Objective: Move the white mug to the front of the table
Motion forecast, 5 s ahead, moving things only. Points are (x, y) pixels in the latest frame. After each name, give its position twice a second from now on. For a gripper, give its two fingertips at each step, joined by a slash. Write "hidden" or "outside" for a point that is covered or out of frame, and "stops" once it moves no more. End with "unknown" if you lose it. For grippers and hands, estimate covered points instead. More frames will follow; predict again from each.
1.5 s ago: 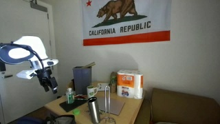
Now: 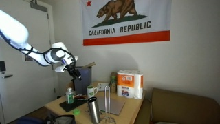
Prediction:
white mug with green logo: (91, 92) (91, 92) (91, 92) (91, 92) (91, 92) (92, 92) (91, 92) (88, 90) (84, 88) (78, 93) (74, 100)
gripper: (81, 80)/(76, 79) (88, 79)/(84, 77) (94, 80)/(90, 78) (96, 84)/(93, 82) (95, 88)/(93, 87) (95, 91)/(93, 90) (94, 91)/(93, 91) (92, 87)/(92, 87) (89, 80)/(88, 80) (78, 88)/(78, 88) (73, 97)/(73, 97)

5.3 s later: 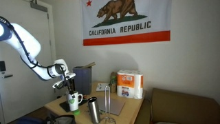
white mug with green logo: (74, 101) (77, 100) (81, 99) (82, 99) (83, 99) (83, 100) (83, 100) (82, 100) stops
gripper: (74, 97)/(74, 97) (77, 96)/(77, 96) (80, 97)/(80, 96) (82, 98)/(82, 97) (82, 98)/(82, 98) (82, 98)/(82, 98) (81, 98)/(81, 98) (79, 99)/(79, 98) (78, 99)/(79, 98) (77, 99)/(80, 96) (76, 91)/(78, 88)

